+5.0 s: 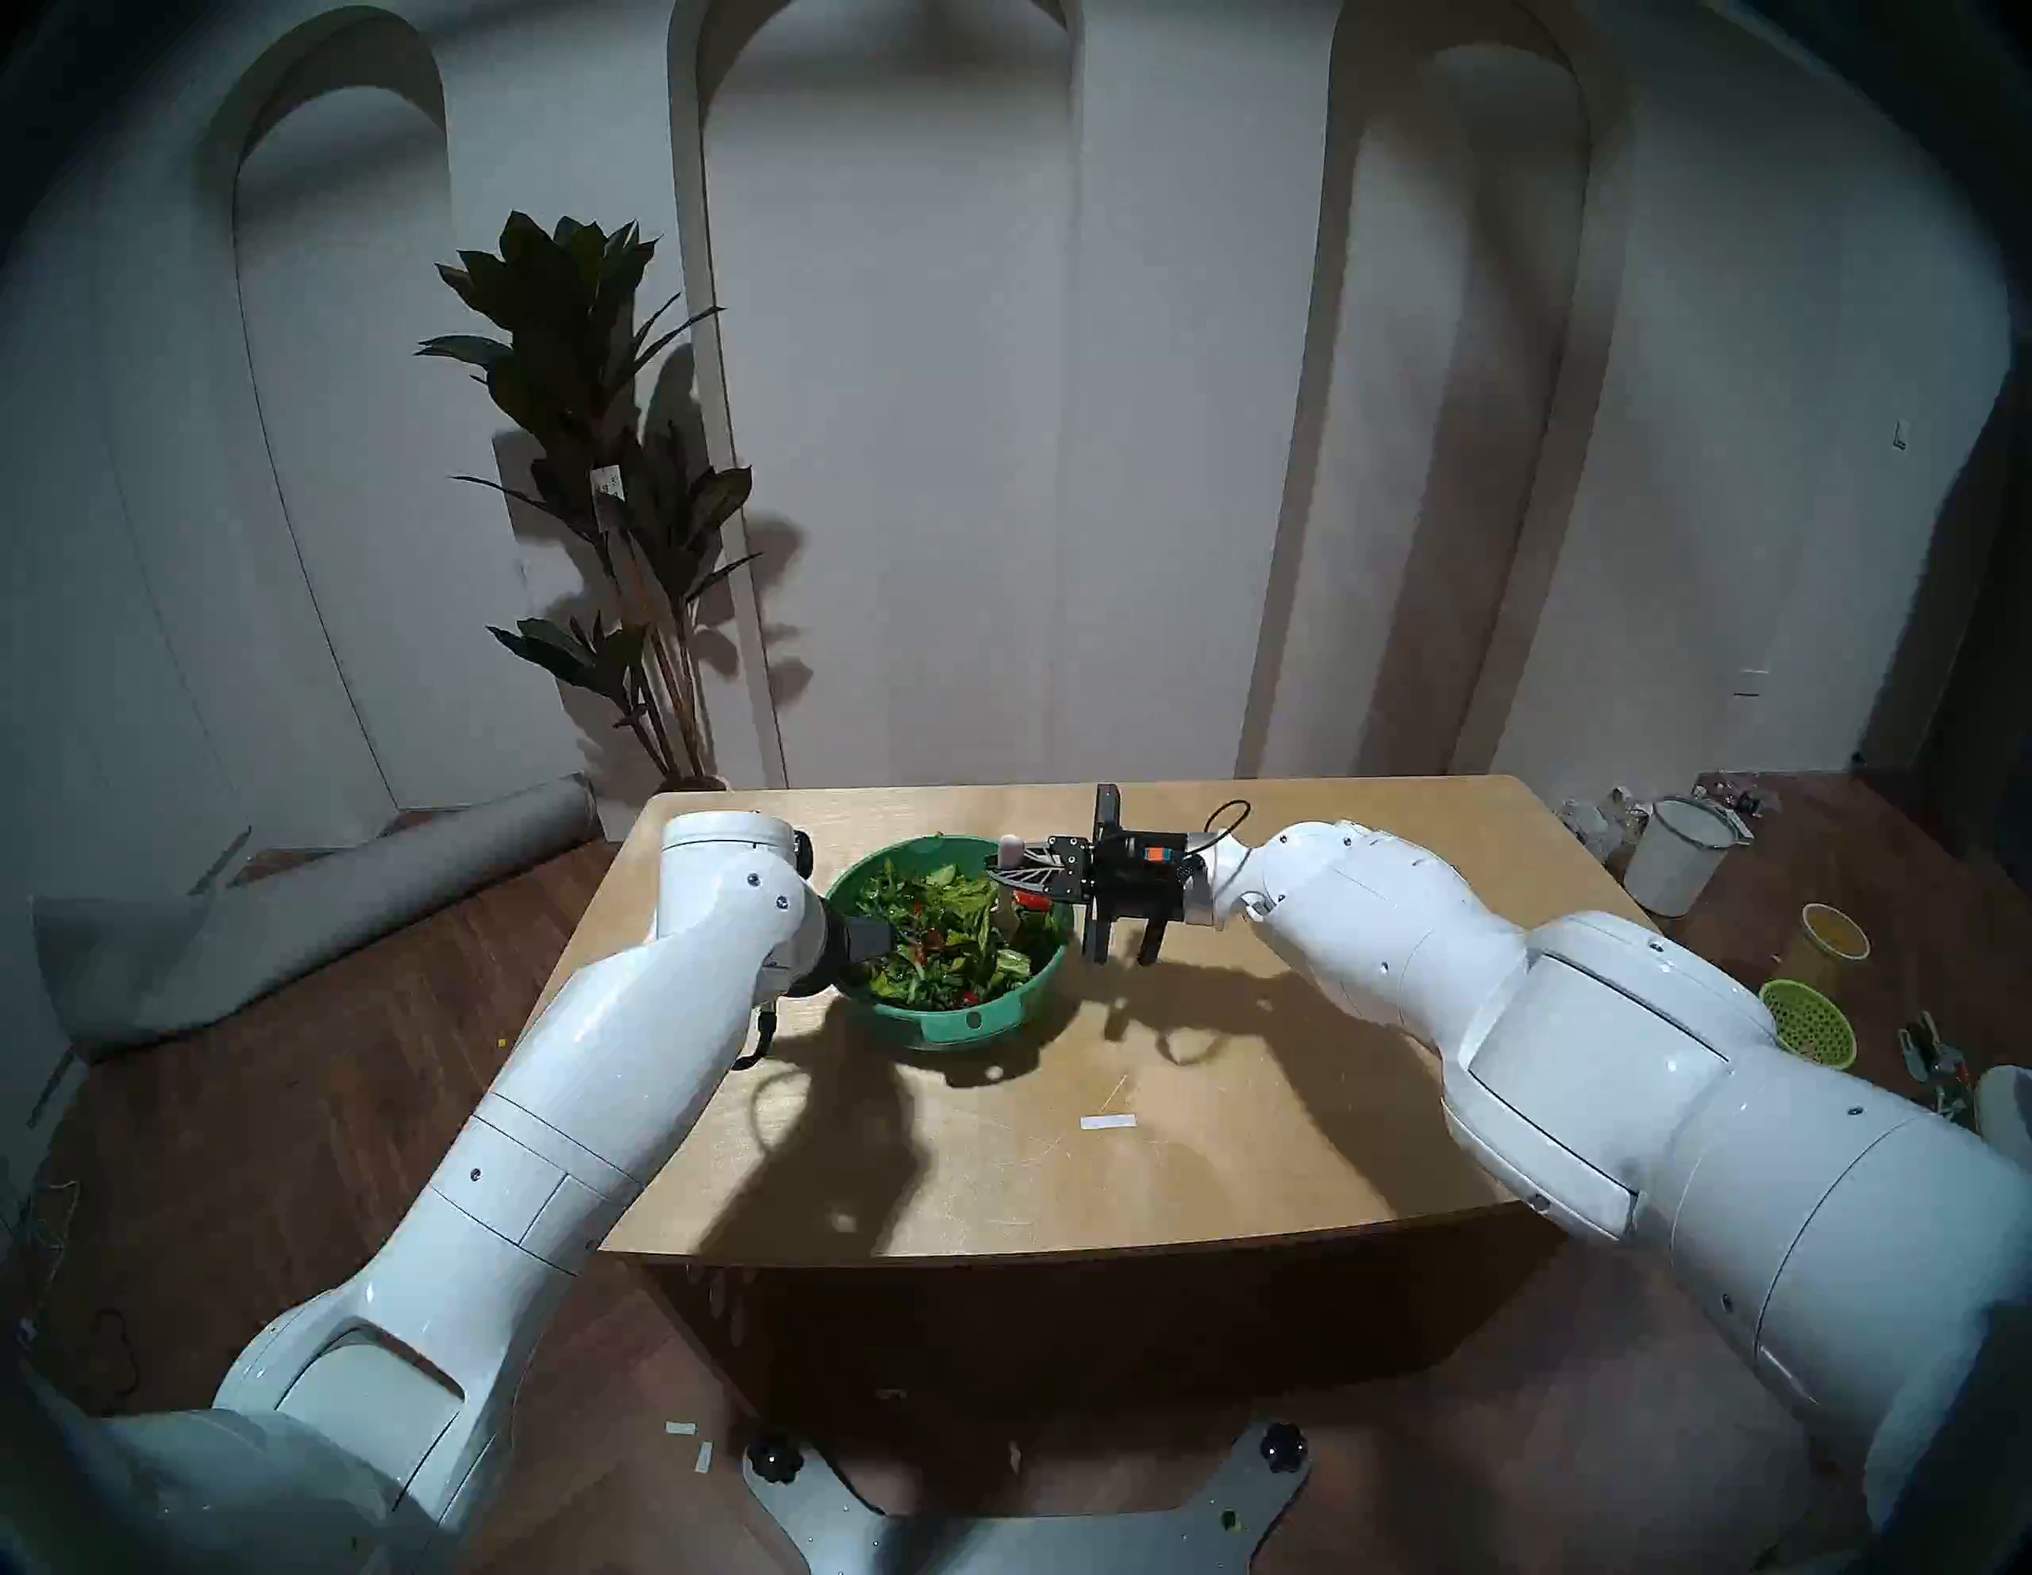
pink plastic spoon: (1003, 895) (1022, 857) (1016, 860) (1010, 862) (1012, 855) (1026, 834) (1039, 812) (1041, 819) (1022, 842) (1004, 865) (968, 889)
robot's right gripper: (983, 866)/(982, 869) (976, 818)/(975, 821) (986, 816)/(985, 818) (996, 834)/(995, 836) (950, 813)/(948, 814) (929, 775)/(928, 775) (1006, 768)/(1005, 768) (1059, 786)/(1058, 786) (1029, 826)/(1027, 826) (987, 839)/(986, 840) (944, 865)/(943, 864)

